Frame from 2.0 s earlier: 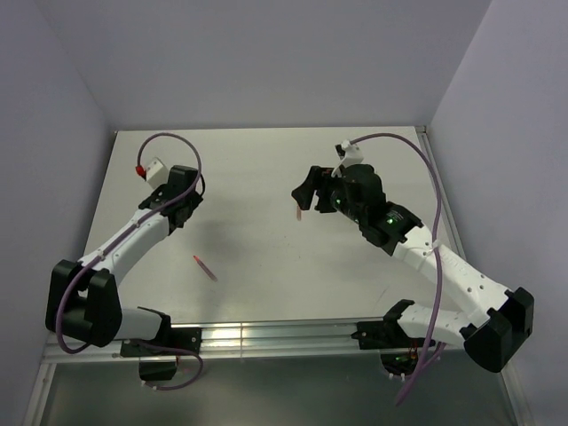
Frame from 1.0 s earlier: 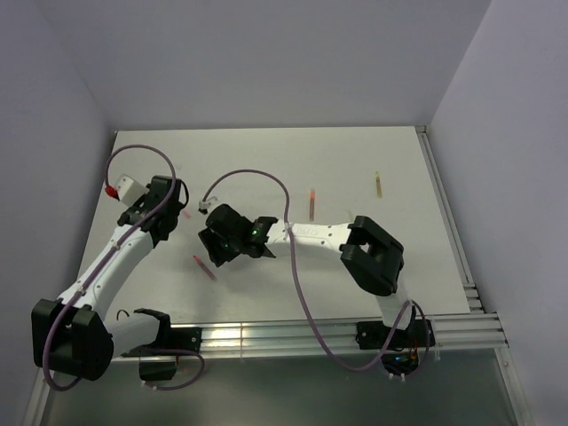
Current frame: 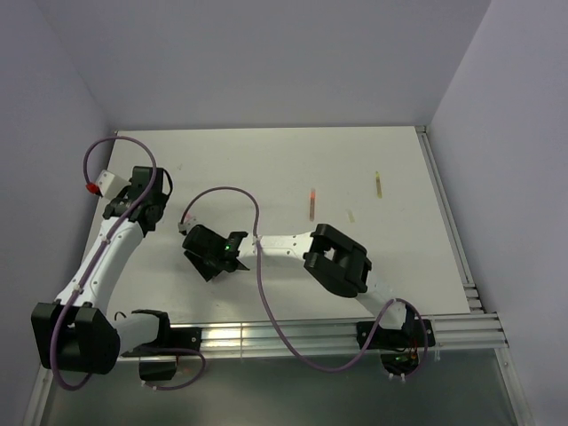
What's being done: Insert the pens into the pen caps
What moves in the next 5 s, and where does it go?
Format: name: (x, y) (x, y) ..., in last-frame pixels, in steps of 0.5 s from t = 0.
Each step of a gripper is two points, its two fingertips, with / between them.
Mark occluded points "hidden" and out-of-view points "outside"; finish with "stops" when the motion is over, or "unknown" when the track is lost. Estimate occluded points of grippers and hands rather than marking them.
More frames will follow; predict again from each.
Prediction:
pink pen: hidden hidden hidden (242, 249) (245, 251) (247, 250) (250, 251) (250, 251) (251, 251) (242, 224) (244, 210)
clear pinkish pen cap: (186, 215) (186, 215) (186, 215) (186, 215) (186, 215) hidden hidden hidden (189, 214) (219, 161) (227, 164)
robot's left gripper: (147, 216)/(155, 201) (156, 222)/(164, 208) (168, 213)/(177, 201) (174, 217)/(183, 208) (178, 216)/(188, 207) (185, 217)/(192, 210) (185, 217)/(191, 211) (183, 217)/(188, 211) (186, 213)/(187, 212) (219, 160)/(219, 160) (229, 162)/(229, 162)
robot's right gripper: (204, 274)/(215, 265) (211, 268)/(212, 268) (237, 270)/(238, 270) (244, 255)/(245, 255) (249, 257)/(249, 256) (250, 255)/(251, 255) (253, 257)/(254, 256) (253, 257)/(254, 256) (254, 256)/(255, 256) (245, 230)/(246, 230) (244, 216)/(245, 215)

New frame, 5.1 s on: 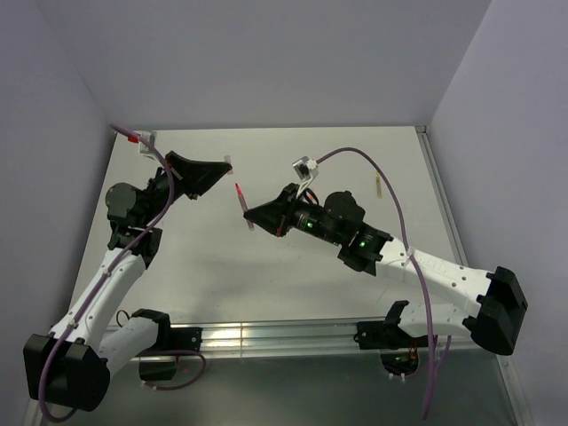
pink pen: (244, 207) (244, 203) (243, 201) (242, 202) (242, 202) (242, 201) (243, 200) (244, 199) (245, 197) stops
clear pinkish pen cap: (228, 165) (229, 165) (229, 165) (230, 165) (232, 166) (234, 167) (235, 168) (236, 168) (238, 168) (241, 171) (243, 171)
robot's left gripper: (229, 164)/(229, 164) (229, 167)/(229, 167) (230, 164)/(230, 164) (230, 163)/(230, 164) (232, 165)/(232, 165) (234, 167)/(234, 167) (235, 168)/(235, 168) (237, 169)/(237, 169) (239, 168)/(239, 168) (241, 170)/(241, 170) (245, 171)/(245, 171)
robot's right gripper: (246, 212)/(246, 211) (246, 204)/(247, 204) (244, 206)/(244, 206) (243, 207)/(243, 207) (243, 207)/(244, 207) (244, 206)/(244, 206) (245, 206)/(245, 206) (245, 205)/(246, 205) (246, 203)/(247, 203) (247, 200)/(248, 200) (248, 198)/(248, 198)

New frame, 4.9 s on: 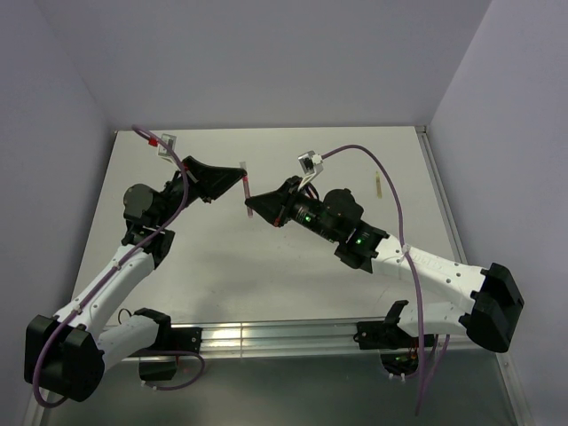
pink pen: (248, 193) (246, 194) (247, 192) (251, 191) (255, 195) (256, 200) (257, 201) (255, 200) (249, 202) stops
clear pinkish pen cap: (243, 171) (243, 172) (245, 171) (249, 171) (252, 175) (255, 180) (256, 180) (251, 179) (244, 181) stops
robot's left gripper: (245, 171)/(245, 171) (245, 172)/(245, 172) (245, 172)/(245, 172) (251, 169)/(251, 169) (252, 175)/(253, 175) (255, 180)/(255, 179) (257, 181)/(257, 181) (252, 178)/(252, 177) (244, 182)/(244, 182) stops
robot's right gripper: (248, 198)/(248, 198) (247, 198)/(247, 198) (247, 198)/(247, 198) (252, 196)/(253, 196) (253, 201)/(254, 201) (250, 203)/(254, 203) (248, 204)/(253, 204) (248, 202)/(249, 202) (242, 205)/(243, 204) stops

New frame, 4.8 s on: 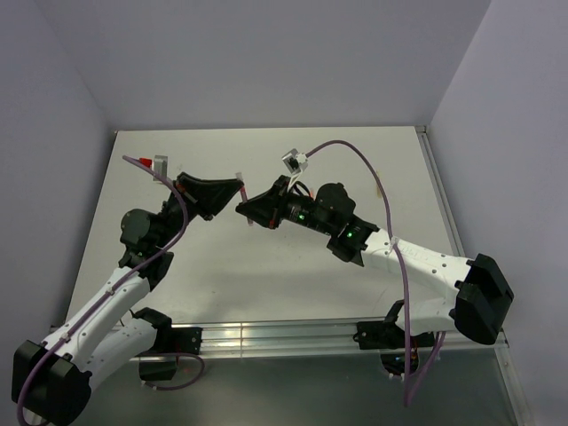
pink pen: (245, 202) (247, 201) (248, 200) (250, 197) (254, 195) (256, 193) (262, 183) (265, 180) (259, 197) (255, 200) (254, 200)
clear pinkish pen cap: (240, 181) (241, 180) (243, 179) (246, 177) (249, 174) (253, 172) (260, 161) (264, 158) (256, 175) (252, 178) (251, 178)
robot's left gripper: (241, 182)/(241, 182) (243, 182)/(243, 182) (244, 180)/(244, 180) (247, 178)/(247, 178) (251, 176)/(251, 176) (255, 174)/(255, 174) (255, 173)/(259, 176) (251, 169)/(261, 175) (245, 161)/(253, 168) (253, 171)/(257, 175) (255, 173)/(256, 174)
robot's right gripper: (238, 204)/(239, 203) (239, 204)/(240, 203) (240, 202)/(241, 200) (241, 199)/(242, 198) (245, 197)/(247, 196) (248, 195)/(249, 194) (252, 188)/(253, 187) (256, 185)/(258, 184) (250, 202)/(251, 201) (246, 206)/(247, 205) (245, 205)/(247, 204)

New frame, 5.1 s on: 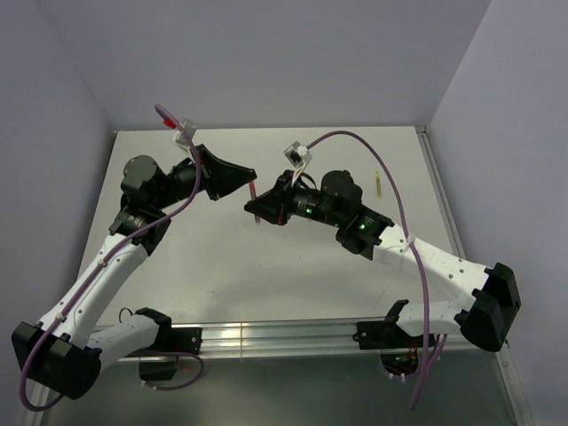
pink pen: (254, 200) (255, 199) (257, 197) (260, 194) (263, 192) (264, 190) (269, 181) (274, 179) (273, 203) (250, 211) (223, 211)
clear pinkish pen cap: (251, 178) (252, 178) (254, 176) (257, 173) (260, 171) (261, 169) (267, 160) (274, 152) hidden (251, 198) (223, 197)
robot's left gripper: (255, 173)/(255, 173) (256, 174)/(256, 174) (259, 172)/(260, 173) (263, 171)/(263, 171) (264, 168)/(265, 168) (266, 166)/(266, 166) (262, 165)/(272, 169) (211, 141)/(232, 137) (196, 154)/(217, 151) (196, 161)/(218, 158) (196, 167)/(219, 164)
robot's right gripper: (245, 204)/(247, 203) (247, 204)/(248, 202) (249, 201)/(251, 200) (254, 198)/(256, 197) (256, 195)/(257, 194) (257, 194)/(258, 193) (263, 177)/(265, 176) (266, 183)/(268, 183) (270, 207)/(276, 207) (275, 197)/(287, 198) (331, 182)/(344, 187)

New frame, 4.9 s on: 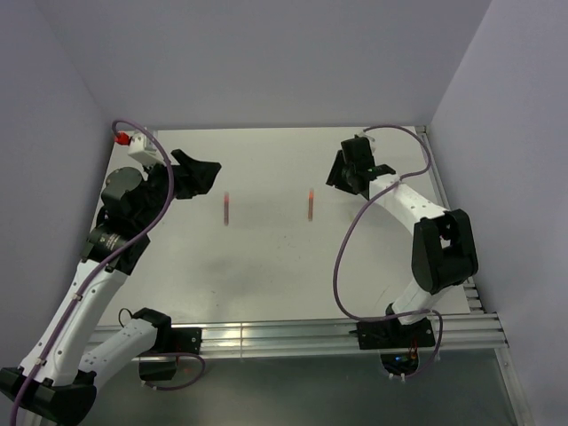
pink pen: (226, 210) (202, 213) (179, 217) (158, 221) (162, 218) (180, 201) (234, 191) (249, 190) stops
clear pinkish pen cap: (226, 197) (201, 200) (178, 205) (156, 210) hidden hidden hidden (248, 179) stops
robot's left gripper: (196, 166)/(218, 163) (197, 176)/(219, 170) (180, 178)/(198, 166) (138, 219)/(142, 207) (146, 222)/(147, 217) (173, 202)/(174, 199) (238, 183)/(241, 181) (242, 186)/(254, 183) (223, 164)/(239, 158) (213, 178)/(229, 172) (217, 177)/(233, 171)
robot's right gripper: (329, 181)/(341, 186) (353, 183)/(366, 190) (364, 182)/(375, 188) (344, 180)/(356, 186) (343, 177)/(354, 183) (342, 177)/(354, 182) (344, 176)/(356, 182) (346, 177)/(358, 183) (373, 177)/(384, 184) (376, 181)/(388, 186) (377, 184)/(386, 187)

